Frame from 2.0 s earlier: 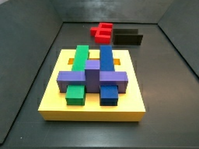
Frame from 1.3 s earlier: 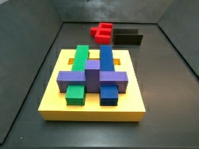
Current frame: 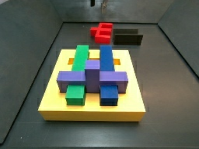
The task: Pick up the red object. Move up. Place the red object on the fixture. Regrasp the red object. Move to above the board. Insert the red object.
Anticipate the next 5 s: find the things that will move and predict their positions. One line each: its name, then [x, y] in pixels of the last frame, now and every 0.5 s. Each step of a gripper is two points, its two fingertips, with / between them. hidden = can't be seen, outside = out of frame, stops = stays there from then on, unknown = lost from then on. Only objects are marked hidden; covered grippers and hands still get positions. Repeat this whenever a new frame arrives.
robot gripper: [103, 13]/[93, 6] [100, 16]/[93, 9] [98, 17]/[93, 10] [95, 18]/[95, 11] [93, 24]/[95, 16] [91, 30]/[94, 22] [91, 35]/[94, 28] [92, 35]/[94, 29] [93, 34]/[94, 29] [94, 32]/[95, 29] [93, 32]/[94, 28]

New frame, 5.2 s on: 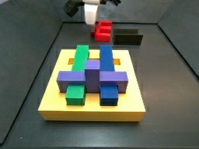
red three-pronged block: [102, 31] [102, 29] [104, 22] [109, 19] [114, 17] [117, 15] [120, 13] [122, 12] [120, 12] [120, 13] [122, 15]
robot gripper: [93, 32]/[94, 28] [93, 30]/[94, 26] [94, 23]/[95, 19] [99, 20]/[98, 16] [104, 17]/[101, 14] [108, 15]/[104, 11] [112, 13]/[106, 9] [116, 11]/[108, 8] [118, 11]/[109, 8] [121, 11]/[111, 8] [126, 12]/[115, 11]

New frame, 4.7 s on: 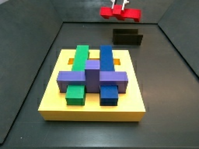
red three-pronged block: [120, 13] [123, 16] [127, 19] [127, 24] [126, 31] stops
robot gripper: [123, 10]/[112, 9] [128, 13]/[117, 12] [133, 16]/[122, 16] [134, 22]/[124, 21] [133, 29]/[123, 28] [139, 29]/[117, 29] [140, 29]/[119, 28] [143, 26]/[122, 25] [144, 22]/[124, 22] [144, 18]/[125, 17] [145, 14]/[125, 15]

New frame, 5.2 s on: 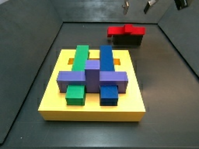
robot gripper: [145, 13]/[125, 15] [143, 16]/[122, 16] [141, 23]/[120, 23] [139, 28]/[117, 28] [137, 29]/[118, 29] [136, 30]/[120, 30] [134, 30]/[121, 29] [133, 29]/[122, 28] [132, 28]/[123, 28] [133, 27]/[123, 27] outside

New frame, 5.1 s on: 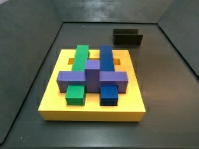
red three-pronged block: hidden hidden hidden hidden hidden [96, 8] [94, 27] [92, 33] [94, 38] [95, 44] [96, 48]
robot gripper: outside outside outside outside outside outside [102, 20]/[86, 20] [101, 28]/[85, 28] [102, 34]/[86, 33] [103, 39]/[88, 38] [104, 43]/[89, 42]

